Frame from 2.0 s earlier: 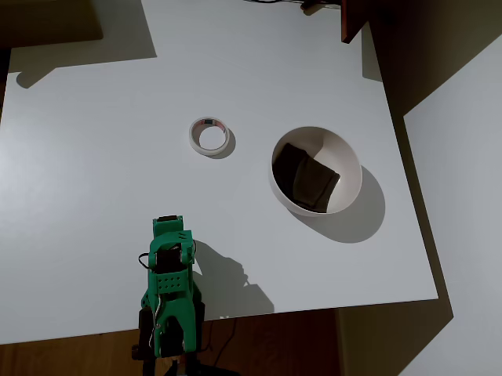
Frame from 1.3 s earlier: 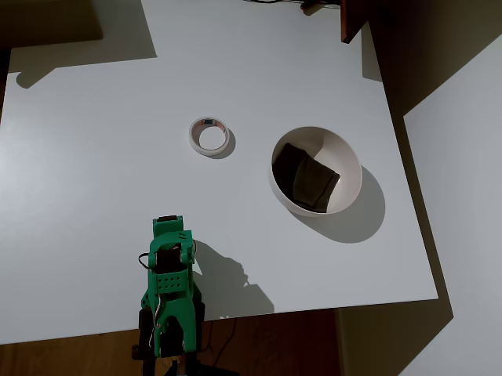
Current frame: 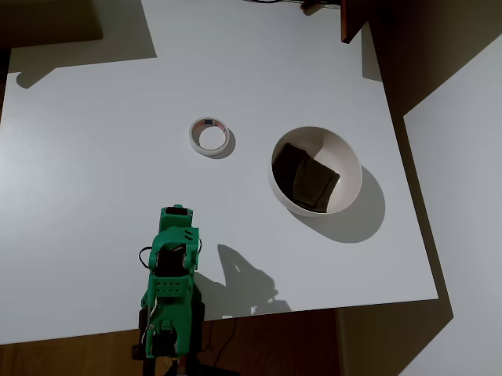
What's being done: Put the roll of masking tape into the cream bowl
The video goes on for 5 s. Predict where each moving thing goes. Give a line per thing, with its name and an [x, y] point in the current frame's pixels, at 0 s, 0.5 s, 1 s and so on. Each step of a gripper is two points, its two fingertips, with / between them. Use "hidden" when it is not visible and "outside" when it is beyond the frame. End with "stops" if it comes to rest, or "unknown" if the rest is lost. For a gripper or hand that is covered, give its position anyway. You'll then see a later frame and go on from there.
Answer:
gripper: [180, 209]/[180, 209] [196, 194]/[196, 193] [208, 166]/[208, 166] [216, 162]/[217, 162] [211, 162]/[216, 146] [222, 162]/[228, 146] [212, 160]/[217, 143] [204, 156]/[208, 137] [213, 162]/[219, 143] [208, 162]/[213, 143] [206, 168]/[210, 151]

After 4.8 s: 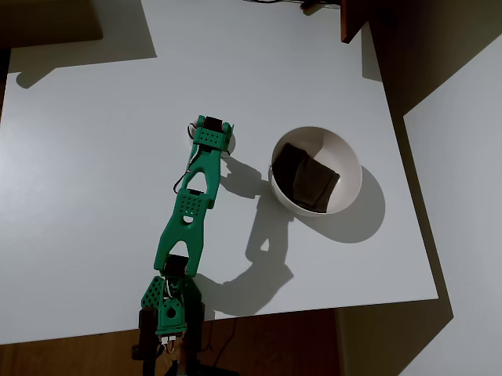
roll of masking tape: [209, 136] [209, 137] [207, 141] [203, 143] [190, 133] [197, 108] [226, 106] [260, 123] [296, 143] [323, 162] [316, 173]
gripper: [206, 165]/[211, 147] [206, 166]/[210, 150] [201, 164]/[202, 159] [199, 164]/[200, 161] [185, 151]/[186, 148] [191, 132]/[192, 128] [215, 130]/[216, 126] [274, 153]/[277, 150] [318, 165]/[321, 162] [309, 179]/[312, 177] [309, 182]/[316, 176]

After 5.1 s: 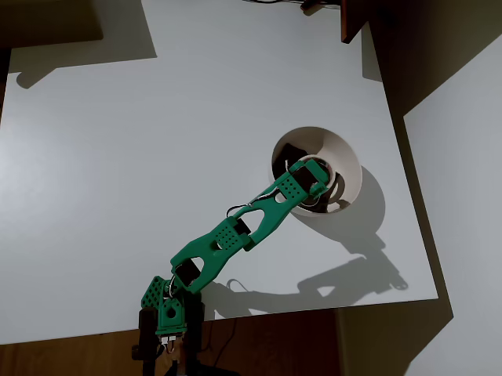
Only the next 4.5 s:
gripper: [310, 182]/[319, 174] [318, 185]/[319, 184] [307, 160]/[307, 160] [243, 138]/[243, 138] [179, 145]/[179, 145] [168, 175]/[168, 175] [169, 191]/[169, 191] [169, 202]/[169, 202] [169, 215]/[169, 215] [169, 219]/[169, 219]

